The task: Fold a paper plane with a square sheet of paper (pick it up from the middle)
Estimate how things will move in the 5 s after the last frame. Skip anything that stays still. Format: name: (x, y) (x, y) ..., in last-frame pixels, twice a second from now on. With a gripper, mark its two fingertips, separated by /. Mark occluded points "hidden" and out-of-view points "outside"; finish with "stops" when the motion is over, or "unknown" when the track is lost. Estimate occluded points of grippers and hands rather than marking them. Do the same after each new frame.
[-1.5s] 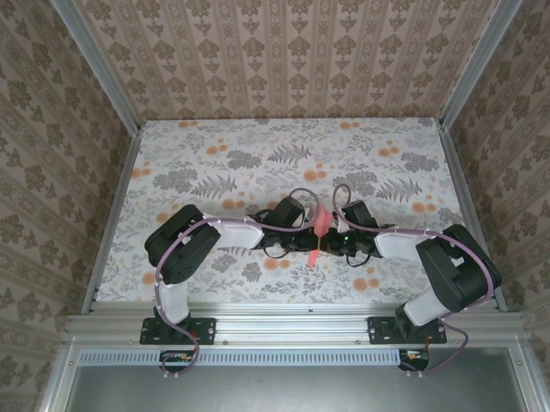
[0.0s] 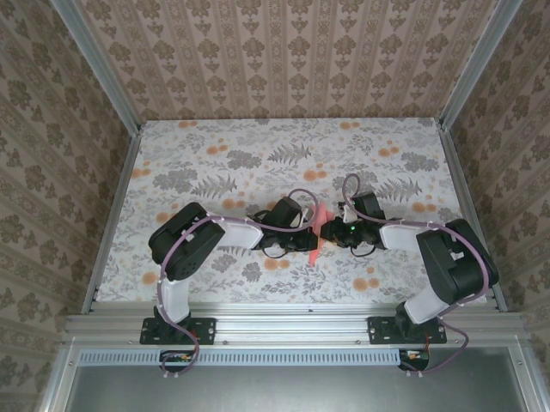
pink folded paper: (320, 228) (319, 228) (319, 227) (319, 227) (320, 229) (322, 232) (324, 235) (324, 239) stops
robot's left gripper: (315, 246)/(317, 246) (313, 246)/(317, 246) (304, 245)/(314, 246) (298, 257)/(307, 259) (299, 257)/(305, 259) (299, 256)/(302, 258) (295, 252)/(297, 254) (292, 249)/(296, 252) (294, 253)/(302, 259) (302, 248)/(311, 255) (305, 248)/(312, 255)

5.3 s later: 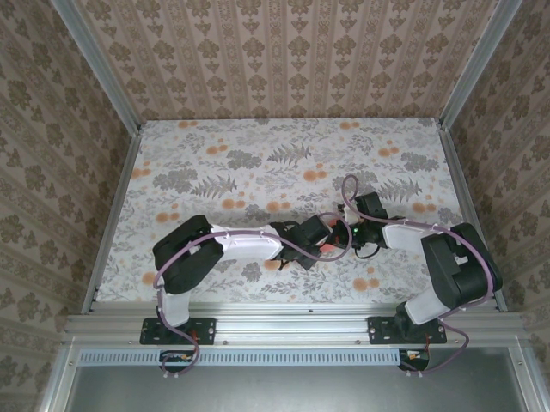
robot's left gripper: (305, 249)/(311, 254) (306, 247)/(311, 252) (306, 247)/(311, 252) (306, 247)/(312, 252) (303, 247)/(310, 253) (305, 236)/(311, 239) (307, 244)/(309, 244) (312, 245)/(313, 246) (312, 249)/(313, 249) stops
robot's right gripper: (323, 240)/(323, 240) (325, 242)/(325, 242) (326, 244)/(326, 244) (326, 247)/(326, 247) (326, 247)/(326, 247) (326, 247)/(326, 247) (326, 247)/(326, 247) (325, 247)/(326, 247) (326, 247)/(326, 247) (326, 247)/(327, 247) (330, 237)/(335, 239)

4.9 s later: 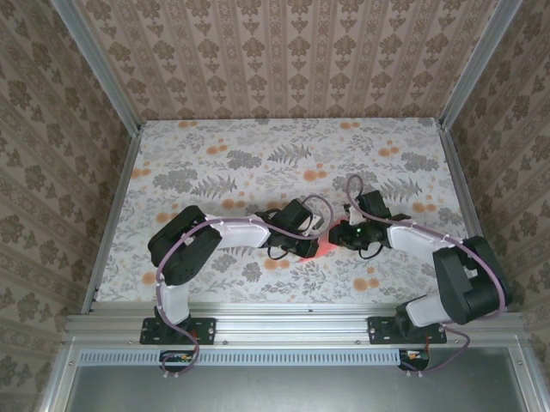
robot's right gripper: (328, 240)/(333, 242) (332, 229)/(333, 230) (320, 236)/(320, 236) (328, 243)/(329, 243) (334, 243)/(334, 243) (328, 234)/(328, 234) (324, 241)/(324, 241) (331, 240)/(331, 240) (346, 234)/(346, 234) (355, 228)/(355, 228) (330, 232)/(331, 233)

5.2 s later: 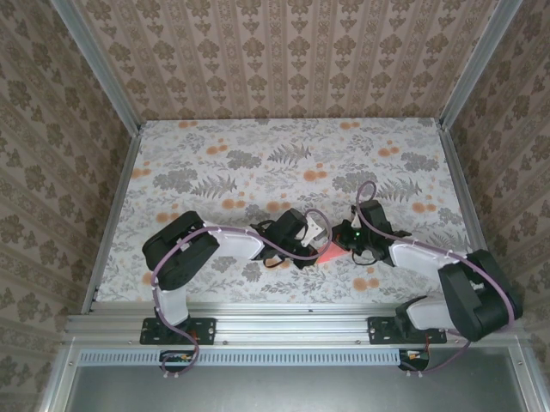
pink folded paper: (336, 246) (336, 247) (335, 248) (333, 248) (333, 250) (331, 251) (329, 253) stops
robot's left gripper: (316, 259)/(316, 259) (315, 259)/(315, 259) (313, 260)/(313, 260) (310, 262)/(310, 262) (310, 262)/(310, 263) (310, 263)/(310, 263) (310, 263)/(310, 263) (306, 266)/(307, 267) (308, 257)/(308, 257) (310, 261)/(310, 261) (310, 265)/(310, 265)
robot's right gripper: (328, 236)/(329, 236) (333, 237)/(333, 237) (343, 231)/(343, 232) (352, 224)/(352, 225) (344, 222)/(345, 222) (324, 248)/(324, 248) (319, 254)/(319, 254) stops

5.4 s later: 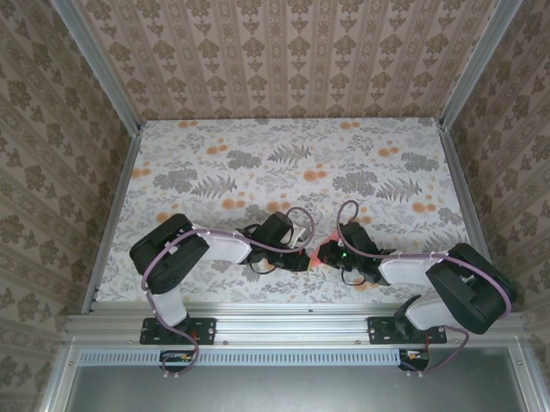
robot's left gripper: (309, 267)/(309, 267) (305, 269)/(306, 269) (302, 272)/(302, 272) (295, 277)/(295, 277) (311, 255)/(312, 255) (310, 263)/(310, 263) stops
robot's right gripper: (320, 253)/(320, 253) (320, 253)/(320, 253) (320, 254)/(321, 254) (321, 253)/(321, 253) (320, 253)/(320, 253) (320, 254)/(320, 254) (332, 250)/(332, 250) (337, 237)/(338, 238) (322, 247)/(323, 247) (331, 240)/(332, 240) (345, 227)/(346, 227)

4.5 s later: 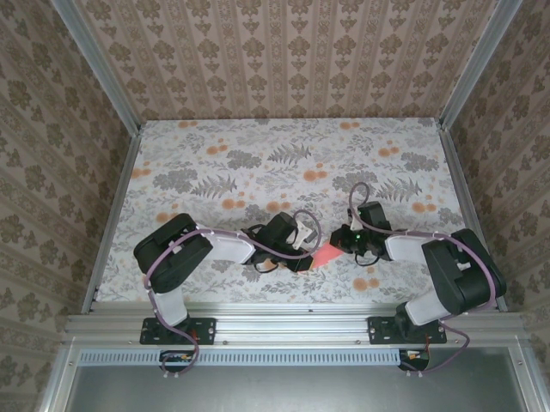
pink folded paper: (330, 250) (332, 249) (330, 252) (329, 254) (328, 254) (327, 254) (321, 249) (318, 244) (315, 243) stops
robot's left gripper: (310, 265)/(310, 265) (309, 266)/(309, 266) (307, 271)/(309, 272) (306, 260)/(315, 266) (303, 264)/(309, 269) (303, 263)/(303, 263) (300, 262)/(300, 262) stops
robot's right gripper: (330, 241)/(331, 241) (344, 228)/(345, 228) (351, 220)/(353, 221) (348, 228)/(355, 232) (348, 234)/(355, 238) (340, 244)/(348, 249) (338, 247)/(348, 256) (320, 255)/(332, 265) (306, 253)/(319, 263) (300, 250)/(313, 260) (303, 248)/(317, 257)

